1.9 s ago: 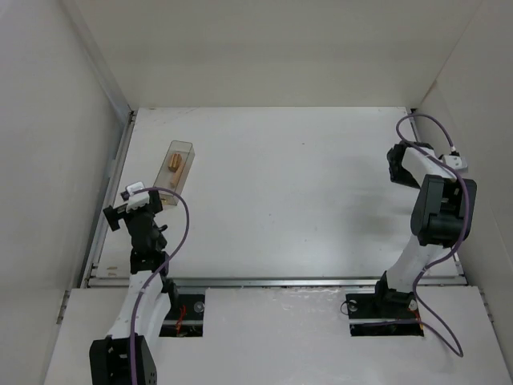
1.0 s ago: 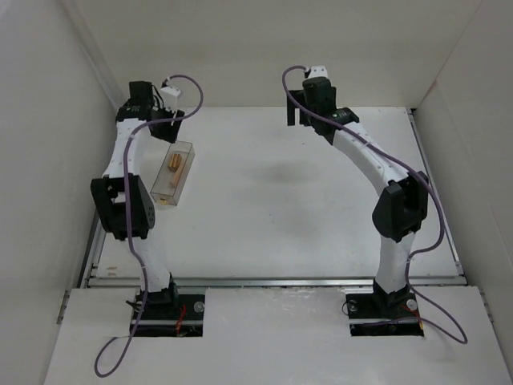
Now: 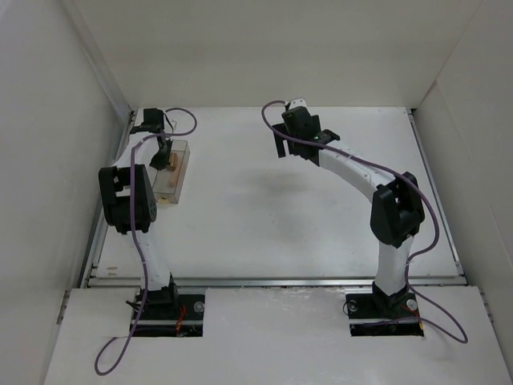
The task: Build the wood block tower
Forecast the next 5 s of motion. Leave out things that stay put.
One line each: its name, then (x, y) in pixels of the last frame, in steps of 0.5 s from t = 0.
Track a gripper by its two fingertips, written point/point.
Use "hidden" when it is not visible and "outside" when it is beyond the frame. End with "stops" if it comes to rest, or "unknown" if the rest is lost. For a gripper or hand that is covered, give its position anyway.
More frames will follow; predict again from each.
clear plastic box: (171, 172) (193, 153) (206, 156) (212, 164) (212, 165) (214, 165) (220, 157) (214, 163) (207, 166) (200, 164) (195, 161)
dark striped wood block: (172, 161) hidden hidden (215, 153) (215, 153) hidden hidden (256, 161) stops
long light wood block: (173, 176) hidden hidden (208, 168) (208, 168) (208, 169) hidden (238, 177) stops
robot's left gripper: (159, 169)/(161, 169) (179, 141)/(180, 141) (212, 158)/(218, 167) (194, 140)/(220, 151) (198, 149)/(223, 157) (208, 158)/(222, 164) (218, 156)/(226, 167) (198, 150)/(212, 155) (200, 168)/(212, 167) (188, 171)/(197, 167) (179, 171)/(190, 168)
robot's right gripper: (285, 148)/(311, 142) (290, 148)/(317, 143) (297, 152)/(324, 146) (294, 152)/(321, 147) (294, 154)/(321, 148) (294, 154)/(321, 148) (306, 154)/(334, 154) (299, 154)/(326, 156) (261, 157)/(285, 162) (252, 160)/(275, 166) (256, 163)/(264, 165)

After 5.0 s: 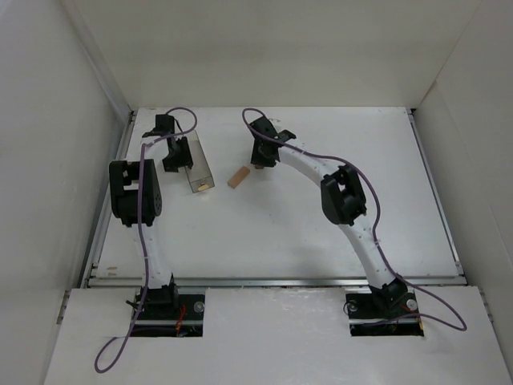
dark striped wood block: (259, 162) (266, 155) (266, 153) (267, 161) (269, 162) (269, 173) (271, 182) (274, 189) stops
robot's left gripper: (179, 171)/(190, 168) (177, 150)/(191, 151) (249, 154)/(249, 170) (265, 154)/(263, 169) (266, 155)/(266, 163) (263, 167)/(265, 174) (274, 177)/(275, 183) (277, 186)/(277, 192) (277, 179)/(277, 201) (276, 160)/(277, 185) (236, 141)/(256, 160)
robot's right gripper: (256, 163)/(264, 164) (266, 169)/(273, 167) (265, 163)/(268, 156) (266, 169)/(267, 161) (266, 173)/(270, 154) (300, 177)/(318, 157) (318, 174)/(342, 154) (318, 175)/(342, 155) (318, 175)/(341, 155) (323, 148)/(351, 135) (334, 132)/(364, 129)

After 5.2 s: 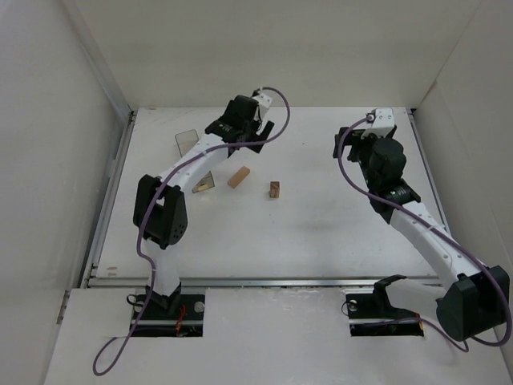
long light wood block: (238, 177) (238, 177) (238, 177) (238, 177) (260, 167) (272, 180) (274, 182) stops
robot's left gripper: (230, 128)/(256, 141) (234, 162)/(250, 171) (235, 172)/(246, 178) (240, 175)/(245, 178) (269, 167)/(272, 174) (275, 175)/(276, 182) (279, 181)/(281, 187) (279, 183)/(281, 190) (279, 182)/(281, 190) (279, 171)/(284, 196) (240, 108)/(268, 124)
robot's right gripper: (336, 134)/(367, 132) (332, 135)/(362, 132) (330, 137)/(359, 132) (329, 137)/(359, 132) (333, 137)/(363, 132) (340, 144)/(372, 139) (341, 145)/(372, 140) (341, 145)/(372, 140) (341, 145)/(372, 140) (342, 145)/(373, 140) (390, 145)/(416, 164)

